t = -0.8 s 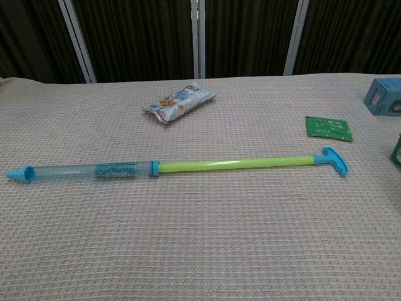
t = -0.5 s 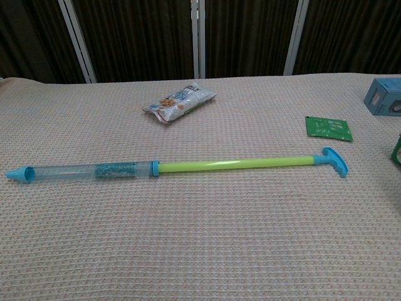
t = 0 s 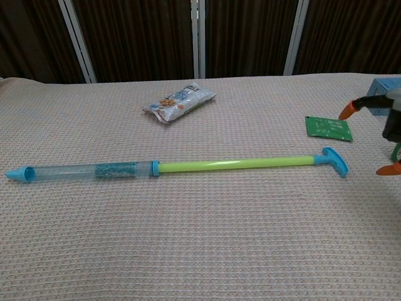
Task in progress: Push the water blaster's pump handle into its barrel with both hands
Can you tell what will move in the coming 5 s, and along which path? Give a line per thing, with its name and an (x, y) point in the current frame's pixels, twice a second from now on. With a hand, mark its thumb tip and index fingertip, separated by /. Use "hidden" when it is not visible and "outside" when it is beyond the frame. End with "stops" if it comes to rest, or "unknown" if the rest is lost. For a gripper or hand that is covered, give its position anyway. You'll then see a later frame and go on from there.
blue and green water blaster: (175, 167) (175, 167) (175, 167) (174, 168) (175, 169) (182, 169) (186, 168) (189, 162) (195, 150) (200, 147) (207, 151)
left robot hand: outside outside outside outside outside (17, 167)/(35, 136) (34, 179)/(48, 159) (43, 178)/(53, 161) (54, 165)/(61, 151) (83, 161)/(89, 147) (114, 164)/(119, 150)
right robot hand: (377, 172)/(340, 119) (333, 167)/(313, 138) (305, 164)/(296, 152) (302, 165)/(296, 155) (304, 164)/(300, 156) (311, 163)/(307, 155) (314, 162)/(311, 153) (315, 157)/(311, 148) (312, 149)/(308, 140) (289, 150)/(286, 139) (266, 155)/(263, 144)

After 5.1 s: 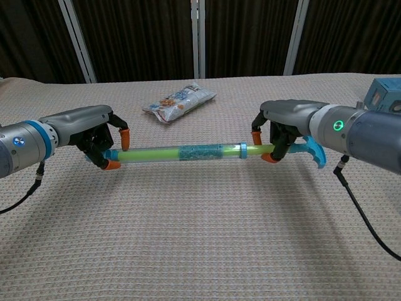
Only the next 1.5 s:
blue and green water blaster: (209, 152) (214, 154) (218, 155) (219, 155)
left robot hand: (120, 165)/(125, 150) (125, 164)/(134, 146) (90, 155)/(105, 107) outside
right robot hand: (261, 156)/(258, 145) (259, 166)/(247, 143) (286, 157)/(262, 110) (363, 118)/(338, 55)

